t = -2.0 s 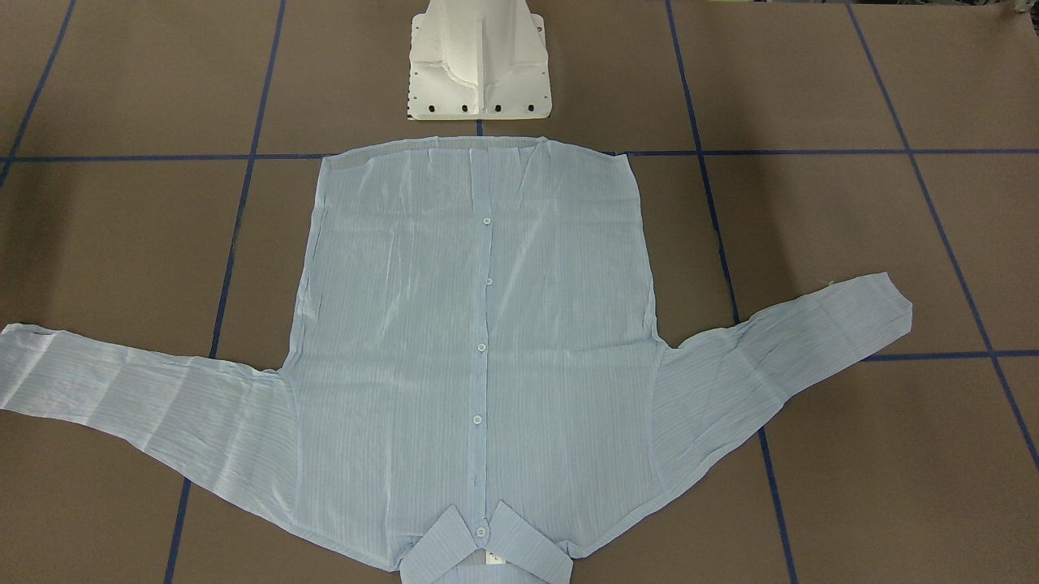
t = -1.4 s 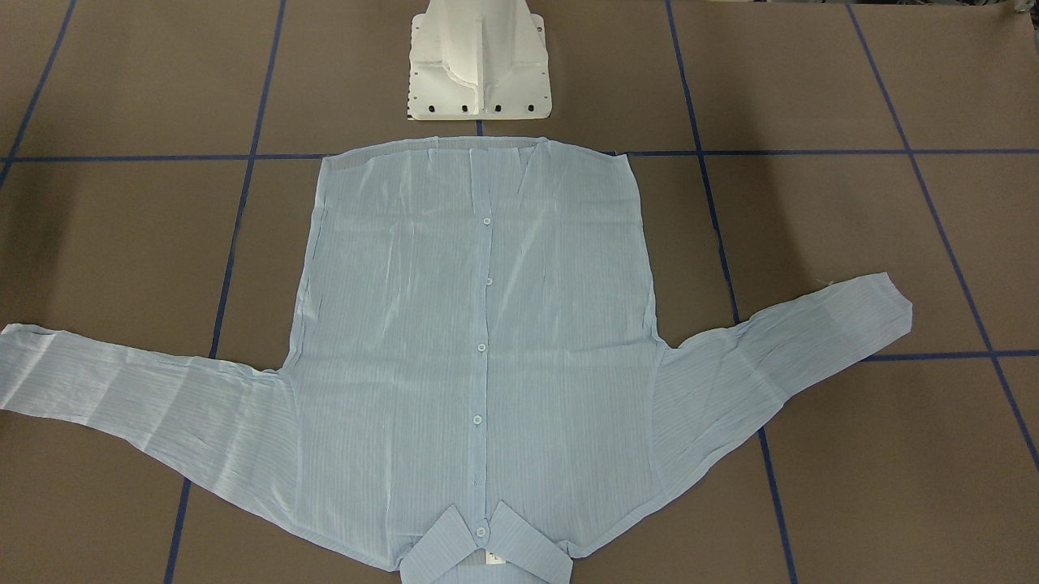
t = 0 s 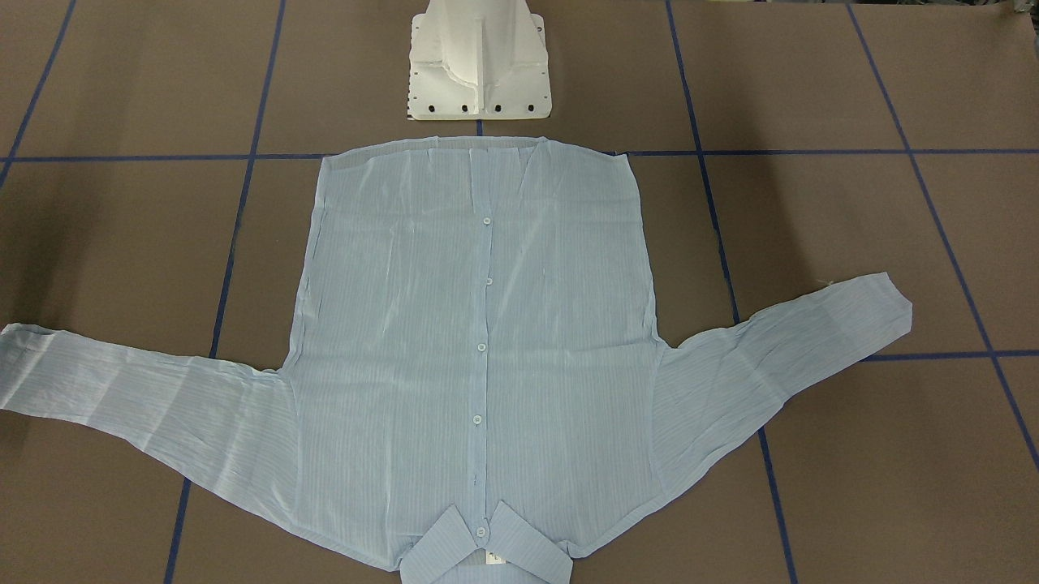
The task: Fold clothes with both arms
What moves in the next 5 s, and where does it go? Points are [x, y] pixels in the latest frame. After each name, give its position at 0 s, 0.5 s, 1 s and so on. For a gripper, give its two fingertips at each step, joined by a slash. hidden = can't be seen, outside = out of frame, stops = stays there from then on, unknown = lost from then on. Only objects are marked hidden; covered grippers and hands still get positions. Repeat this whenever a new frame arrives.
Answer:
light blue button-up shirt: [468, 362] [468, 362] [468, 362] [468, 362] [468, 362] [476, 361] [489, 360] [493, 360] [497, 360] stops
robot's left gripper: outside outside outside outside outside outside outside outside outside outside/[1008, 269] [973, 322]/[920, 311]
robot's right gripper: outside outside [2, 377]/outside outside outside [32, 381]/[31, 381] [203, 371]/[203, 371] [403, 409]/[402, 409] [521, 406]/[519, 406] [588, 388]/[551, 377] [610, 350]/[551, 336]

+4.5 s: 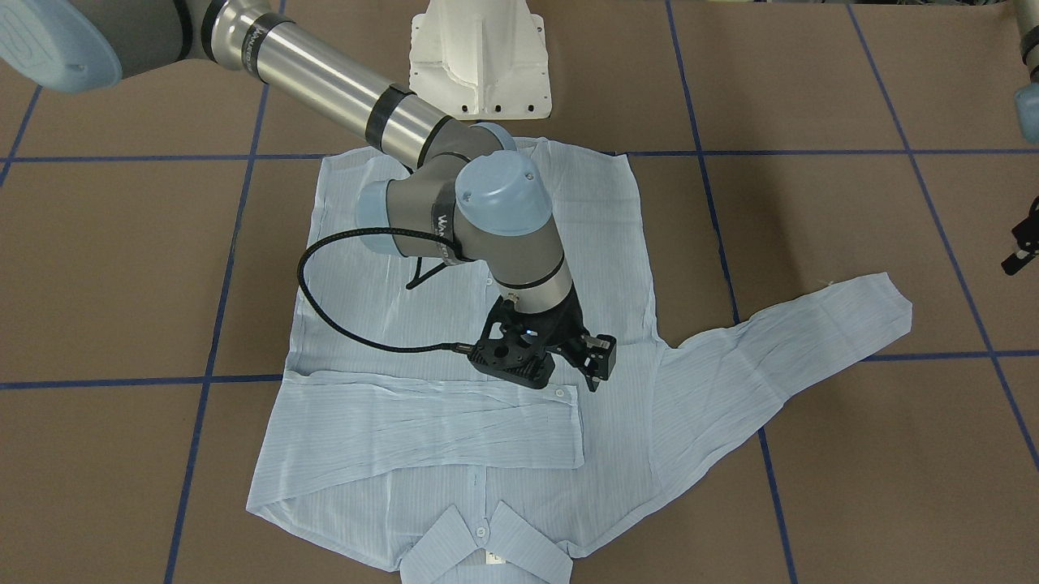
light blue button-up shirt: [502, 360] [502, 360] [502, 360] [502, 360] [499, 360] [495, 360] [490, 360] [484, 359] [478, 356] stops
robot's left gripper: outside/[1008, 270] [973, 322]/[920, 311] [947, 320]/[898, 314] [924, 318]/[884, 312] [913, 316]/[883, 312] [878, 307]/[877, 307] [755, 299]/[755, 299] [539, 296]/[538, 296] [417, 319]/[415, 320] [428, 290]/[374, 289] [509, 247]/[456, 238]
robot's right gripper: [589, 387]/[552, 376] [610, 350]/[551, 335] [591, 348]/[533, 333] [589, 348]/[531, 334] [591, 347]/[532, 333] [590, 345]/[531, 331] [482, 365]/[427, 351] [288, 375]/[234, 366] [212, 356]/[159, 348] [236, 326]/[185, 319] [297, 234]/[249, 229]

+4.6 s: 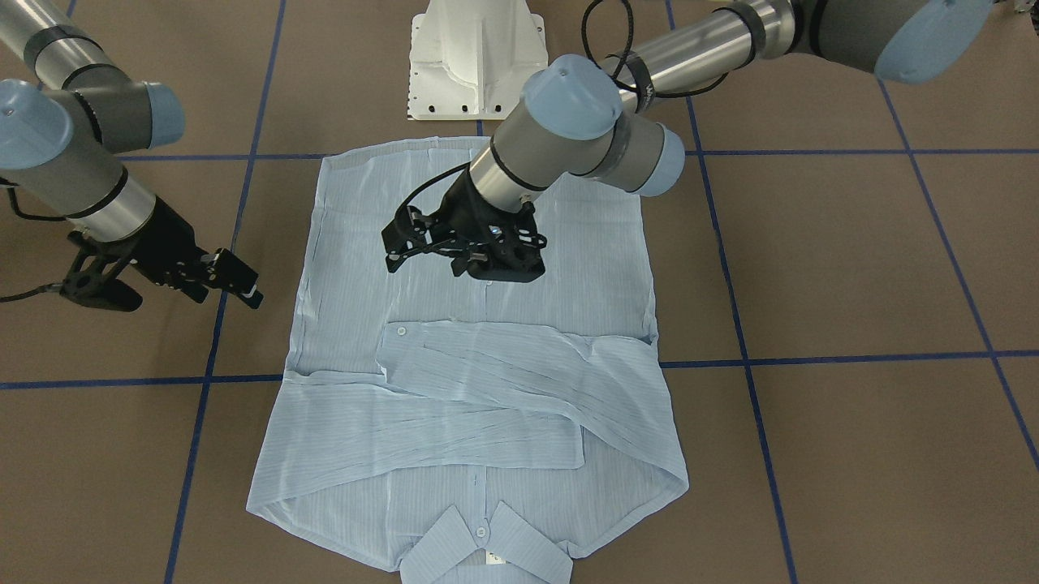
robot's left gripper: [451, 273]/[392, 269] [529, 247]/[477, 238] [584, 268]/[534, 261] [591, 270]/[541, 263] [591, 271]/[542, 264] [592, 271]/[542, 264] [597, 272]/[548, 265] [599, 271]/[550, 265] [599, 270]/[550, 264] [629, 239]/[583, 239] [635, 187]/[591, 193]
robot's right gripper: [258, 303]/[208, 298] [311, 209]/[265, 200] [337, 162]/[298, 148] [337, 156]/[301, 143] [335, 164]/[300, 150] [335, 175]/[302, 162] [345, 177]/[320, 166] [343, 178]/[320, 168] [327, 175]/[327, 175] stops

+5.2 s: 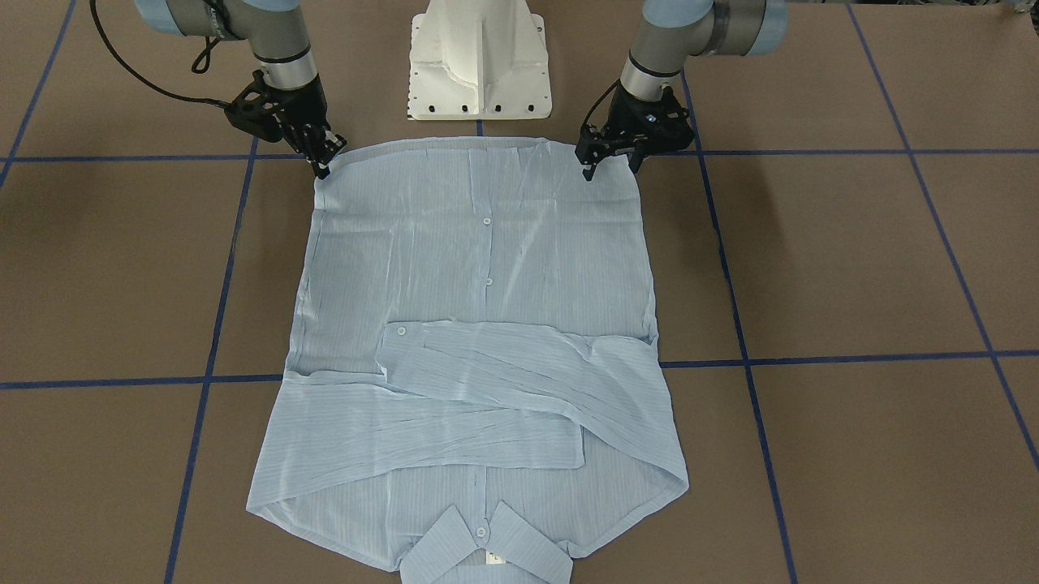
light blue button-up shirt: [471, 354] [471, 354] [471, 354] [471, 354] [471, 351] [468, 330] [464, 299] [464, 316] [464, 334] [466, 357] [468, 376]
robot's left gripper: [630, 173]/[587, 180] [627, 158]/[589, 166] [626, 158]/[595, 165] [612, 162]/[609, 163] [605, 140]/[605, 140] [596, 104]/[596, 104] [597, 60]/[597, 60] [593, 95]/[593, 95] [636, 153]/[635, 153] [649, 256]/[649, 256] [661, 355]/[661, 356]
robot's right gripper: [324, 177]/[324, 177] [327, 176]/[327, 176] [329, 176]/[329, 176] [330, 175]/[330, 175] [325, 170]/[325, 170] [313, 130]/[313, 130] [300, 87]/[300, 87] [296, 117]/[296, 117] [293, 201]/[293, 201] [280, 290]/[280, 290] [277, 363]/[277, 363]

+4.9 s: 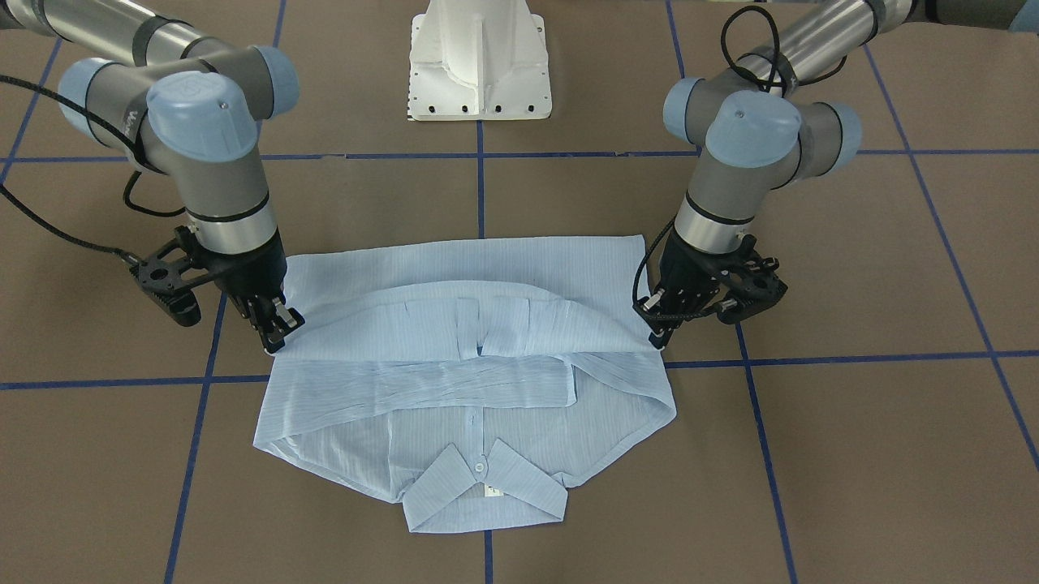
light blue button-up shirt: [468, 375] [468, 382] [468, 384] [468, 384] [468, 384] [468, 384] [468, 384] [468, 384] [465, 379] [457, 363] [449, 347]
robot's left gripper: [657, 345]/[657, 345] [673, 384]/[673, 384] [670, 411]/[670, 411] [672, 413]/[672, 413] [672, 412]/[669, 414] [674, 409]/[661, 414] [677, 402]/[659, 409] [684, 399]/[666, 406] [690, 400]/[672, 407] stops
robot's right gripper: [276, 349]/[276, 349] [268, 407]/[268, 407] [269, 426]/[269, 426] [267, 434]/[267, 434] [272, 433]/[269, 430] [301, 405]/[268, 377] [288, 312]/[252, 283] [303, 290]/[273, 261] [306, 297]/[279, 270] [300, 285]/[298, 283] [299, 235]/[299, 235]

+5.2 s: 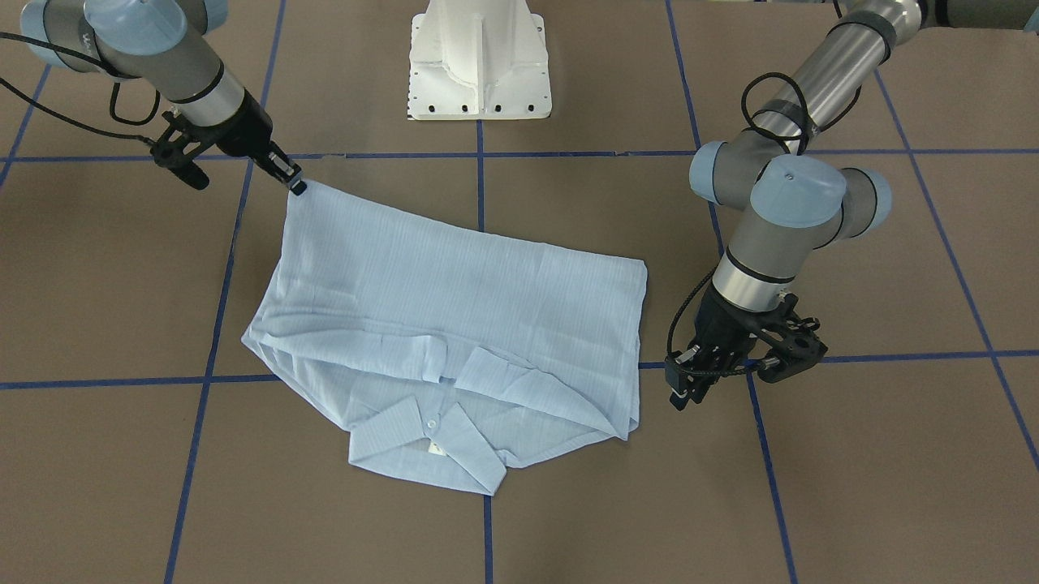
light blue button-up shirt: [446, 341] [432, 291] [418, 241] [407, 204] [407, 204] [413, 213] [430, 235] [446, 258] [462, 281] [479, 305] [489, 318]
robot's left gripper: [692, 399]/[676, 406] [673, 366]/[655, 372] [645, 315]/[625, 321] [605, 260]/[583, 269] [585, 220]/[561, 232] [573, 213]/[554, 222] [567, 223]/[567, 223] [584, 265]/[584, 265] [606, 381]/[606, 381] [619, 425]/[606, 432] [679, 357]/[632, 362]
robot's right gripper: [302, 189]/[302, 188] [338, 45]/[338, 45] [344, 27]/[317, 10] [347, 79]/[306, 49] [321, 212]/[287, 178] [300, 248]/[266, 217] [292, 254]/[259, 222] [285, 261]/[252, 229] [297, 267]/[263, 238] [373, 261]/[333, 240] [446, 213]/[395, 206]

